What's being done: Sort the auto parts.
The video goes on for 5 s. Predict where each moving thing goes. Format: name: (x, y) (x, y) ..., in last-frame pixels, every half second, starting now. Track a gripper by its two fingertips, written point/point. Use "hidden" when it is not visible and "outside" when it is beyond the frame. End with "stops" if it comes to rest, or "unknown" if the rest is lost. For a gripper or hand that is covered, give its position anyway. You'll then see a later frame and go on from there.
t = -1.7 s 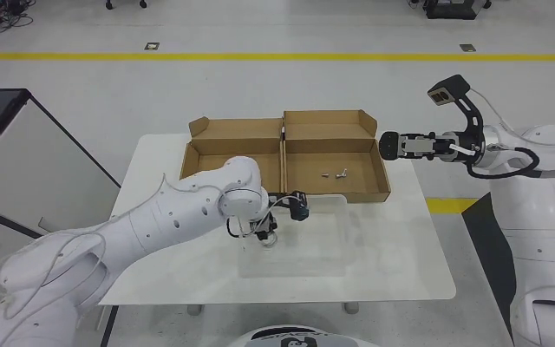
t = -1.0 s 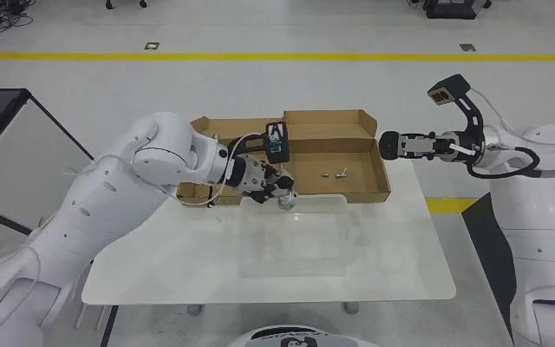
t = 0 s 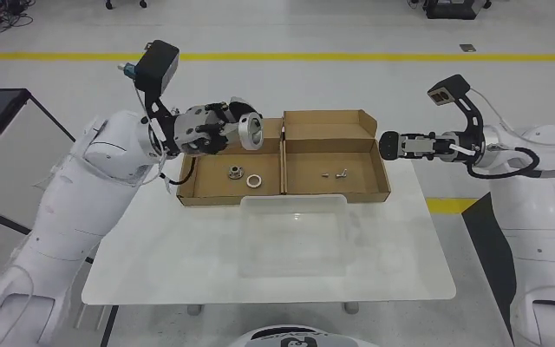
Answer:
silver metal ring: (251, 131) (187, 118) (160, 114) (190, 125) (132, 119) (206, 126) (161, 112) (177, 101) (235, 75) (244, 106) (237, 125)
robot's left gripper: (261, 118)/(261, 119) (172, 70)/(172, 71) (182, 93)/(182, 94) (221, 107)/(221, 108) (161, 96)/(161, 97) (246, 116)/(246, 117) (175, 89)/(174, 90) (185, 81)/(184, 82) (243, 57)/(243, 58) (245, 101)/(245, 102) (235, 117)/(235, 117)

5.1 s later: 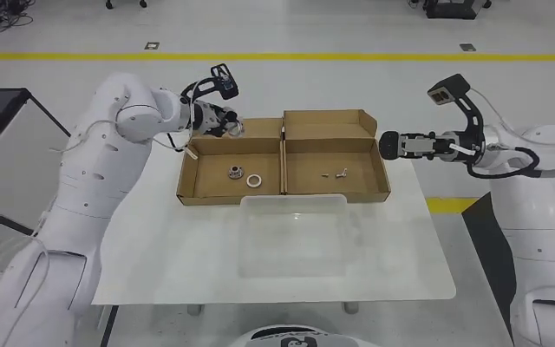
silver metal ring: (235, 128) (227, 140) (220, 154) (218, 171) (220, 177) (221, 179) stops
robot's left gripper: (234, 123)/(234, 123) (222, 143)/(222, 143) (217, 150)/(217, 150) (215, 168)/(215, 169) (219, 173)/(219, 173) (219, 172)/(219, 172) (215, 176)/(217, 179) (203, 152)/(231, 177) (223, 122)/(247, 151) (222, 137)/(237, 192) (219, 146)/(228, 215)

